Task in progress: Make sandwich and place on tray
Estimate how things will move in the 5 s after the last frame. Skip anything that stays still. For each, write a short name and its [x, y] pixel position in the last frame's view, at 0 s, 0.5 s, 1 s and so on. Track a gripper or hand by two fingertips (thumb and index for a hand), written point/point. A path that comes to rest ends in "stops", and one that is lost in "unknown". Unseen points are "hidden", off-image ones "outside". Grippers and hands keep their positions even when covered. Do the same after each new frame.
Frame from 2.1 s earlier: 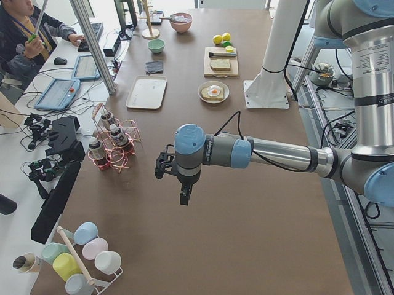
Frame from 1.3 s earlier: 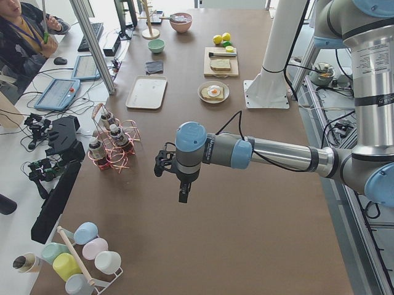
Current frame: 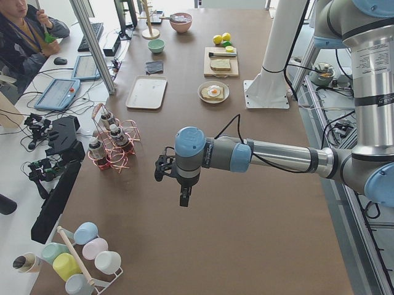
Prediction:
plain bread slice: [220, 65] [220, 65] [220, 65] [220, 65] [220, 65] [220, 65] [220, 65] [219, 65] [219, 65] [218, 67] [216, 77]
robot's left gripper: [185, 203]/[189, 182] [185, 203]/[189, 182] [187, 204]/[191, 182] [188, 203]/[192, 182] [187, 200]/[191, 179] [187, 198]/[191, 177] stops
robot's right gripper: [201, 6]/[200, 1] [201, 8]/[200, 4] [200, 21]/[201, 17] [206, 39]/[208, 36] [214, 53]/[215, 49] [218, 60]/[218, 55] [218, 65]/[219, 60] [218, 65]/[219, 62] [218, 64]/[218, 64] [217, 65]/[217, 65] [214, 76]/[214, 75]

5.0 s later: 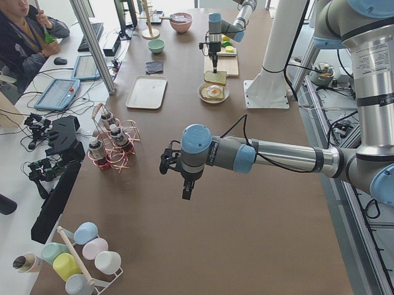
plain bread slice: [215, 77] [215, 81] [214, 85] [213, 88] [213, 88] hidden hidden hidden hidden [213, 88] [213, 86]
robot's left gripper: [187, 196]/[192, 175] [188, 196]/[192, 175] [188, 196]/[192, 175] [188, 196]/[192, 175] [187, 183]/[191, 164] [194, 144]/[195, 127] [208, 121]/[208, 106] [214, 107]/[214, 95] [215, 106]/[215, 97] [215, 106]/[215, 100] [217, 103]/[217, 103]
robot's right gripper: [214, 76]/[214, 75] [213, 84]/[213, 84] [212, 87]/[212, 87] [211, 89]/[211, 88] [209, 88]/[209, 85] [202, 78]/[203, 75] [192, 62]/[194, 59] [192, 45]/[193, 42] [195, 37]/[196, 35] stops

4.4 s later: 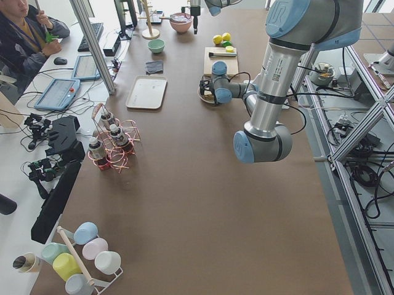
plain bread slice: [213, 88] [213, 86] [213, 84] [201, 78] hidden hidden hidden hidden hidden hidden hidden
round white plate: [214, 92] [214, 90] [214, 88] [199, 82] [174, 81] [156, 82] [149, 86] stops
bread slice with fried egg: [213, 92] [213, 90] [213, 88] [199, 82] [173, 81] [156, 82] [149, 86] [148, 89] hidden hidden hidden
hand on the left: [50, 42]/[57, 39] [50, 42]/[57, 39] [50, 42]/[57, 39] [50, 42]/[57, 39] [50, 42]/[57, 39] [50, 42]/[57, 39] [50, 42]/[57, 39] [48, 40]/[54, 37] [36, 33]/[41, 26] [24, 26]/[28, 16] [16, 20]/[19, 8]
robot's left gripper: [215, 106]/[215, 100] [217, 104]/[217, 102] [215, 100]/[215, 100] [197, 92]/[197, 92] [169, 93]/[170, 92] [153, 95]/[153, 94] [149, 98]/[149, 97] [147, 99]/[147, 99] [147, 102]/[148, 96] [147, 103]/[148, 95] [144, 118]/[149, 107]
robot's right gripper: [196, 37]/[196, 34] [197, 37]/[197, 34] [199, 35]/[199, 33] [201, 32]/[201, 30] [205, 29]/[205, 27] [205, 28]/[205, 25] [205, 28]/[205, 25] [205, 28]/[205, 25] [205, 28]/[205, 26] [204, 27]/[204, 24] [202, 20]/[202, 16]

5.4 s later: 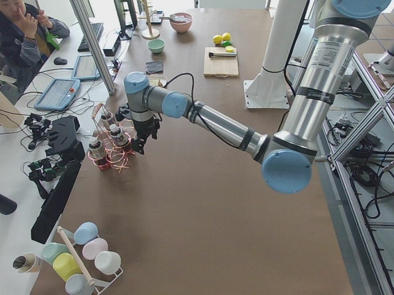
hand on the left: [17, 21]/[20, 9] [43, 39]/[50, 35] [48, 42]/[55, 40] stops
robot's left gripper: [142, 149]/[153, 135] [155, 191]/[169, 173] [170, 206]/[182, 185] [174, 208]/[185, 187] [176, 207]/[186, 187] stops
robot's right gripper: [199, 7]/[197, 2] [198, 1]/outside stops

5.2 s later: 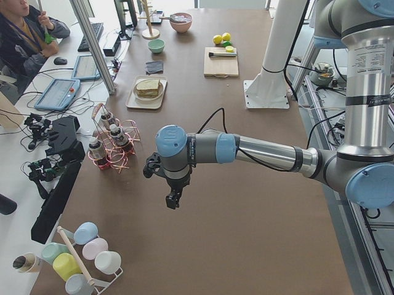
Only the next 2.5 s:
hand on the right: [42, 18]/[44, 12] [40, 19]/[42, 13] [37, 19]/[40, 13] [47, 24]/[51, 18] [63, 31]/[69, 26] [75, 36]/[82, 31]

